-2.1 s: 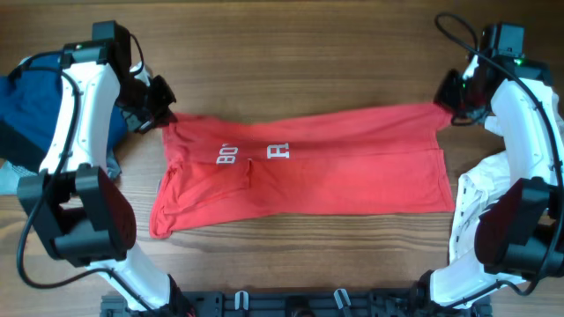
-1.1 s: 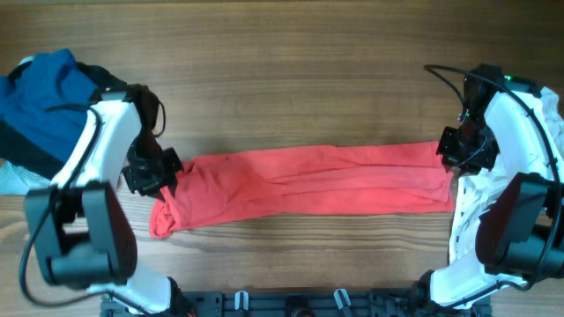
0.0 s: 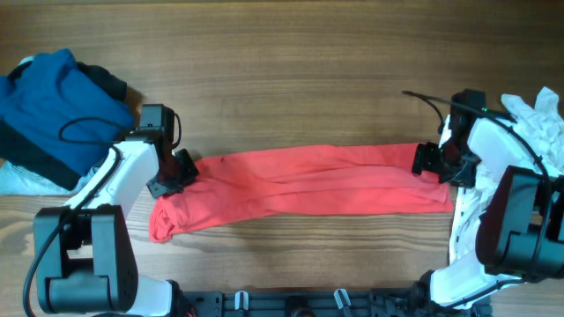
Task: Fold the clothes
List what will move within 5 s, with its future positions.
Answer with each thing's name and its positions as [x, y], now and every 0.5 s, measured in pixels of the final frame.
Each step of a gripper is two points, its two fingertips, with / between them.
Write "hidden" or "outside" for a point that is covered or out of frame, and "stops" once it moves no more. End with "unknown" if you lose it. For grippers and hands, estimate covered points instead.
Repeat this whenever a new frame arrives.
red T-shirt with white print: [295, 186] [303, 182] [300, 180] [279, 185] [279, 185] [279, 185] [279, 185] [279, 185] [280, 185] [267, 178] [232, 166]
robot's left gripper: [179, 189]/[190, 183] [181, 194]/[195, 186] [172, 179]/[194, 167] [172, 183]/[195, 171] [172, 183]/[195, 171] [172, 184]/[195, 172] [172, 184]/[195, 172] [174, 199]/[205, 185] [193, 204]/[217, 192] [212, 202]/[212, 201] [163, 172]/[163, 172]
robot's right gripper: [416, 174]/[450, 183] [417, 172]/[418, 172] [407, 147]/[408, 147] [319, 163]/[330, 161] [332, 169]/[350, 167] [330, 181]/[337, 180] [308, 190]/[317, 188] [318, 157]/[336, 153] [322, 156]/[340, 153] [322, 156]/[341, 153] [350, 146]/[370, 147]

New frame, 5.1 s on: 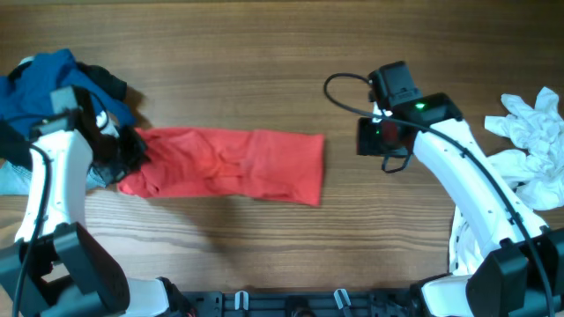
red T-shirt with white print: [225, 164] [253, 163] [260, 165] [260, 165] [262, 170] [264, 178] [266, 183] [268, 185] [258, 177] [164, 119] [62, 89]
robot's left gripper: [149, 162]/[149, 162] [243, 141]/[244, 141] [274, 150]/[282, 149] [226, 129]/[241, 124] [215, 109]/[236, 102] [211, 173]/[227, 168] [202, 169]/[224, 162] [239, 134]/[270, 133] [286, 156]/[287, 156] [148, 63]/[149, 63] [20, 63]/[23, 61]
robot's right gripper: [360, 144]/[380, 145] [364, 146]/[384, 147] [365, 147]/[385, 148] [350, 142]/[370, 142] [289, 164]/[305, 160] [282, 182]/[299, 178] [307, 144]/[328, 140] [313, 137]/[336, 132] [315, 140]/[338, 136] [344, 121]/[370, 120] [345, 124]/[371, 123]

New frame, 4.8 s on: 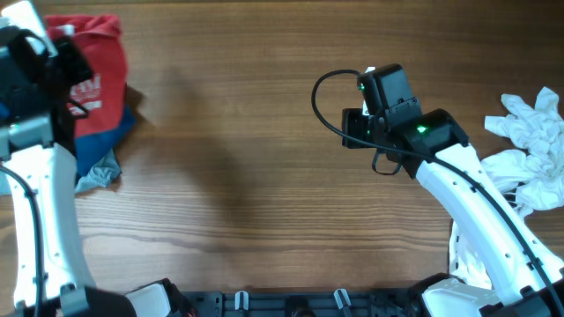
red T-shirt with white print: [78, 76] [38, 108] stops
robot's left gripper: [58, 43]/[60, 43] outside [94, 92]/[127, 69] [152, 134]/[201, 135] [83, 193]/[147, 187] stops
robot's right gripper: [345, 124]/[371, 123] [345, 126]/[372, 125] [327, 108]/[372, 107] [389, 112]/[441, 121] [397, 128]/[445, 143] [375, 138]/[420, 148] [361, 107]/[408, 113] [411, 135]/[461, 137] [418, 153]/[466, 154] [393, 164]/[439, 159] [393, 164]/[439, 159]

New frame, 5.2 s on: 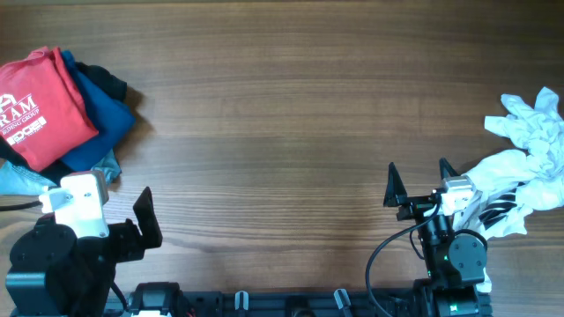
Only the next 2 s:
robot's left gripper: [84, 197]/[147, 190] [122, 196]/[175, 193] [146, 159]/[196, 165] [153, 166]/[200, 172] [156, 166]/[203, 172]

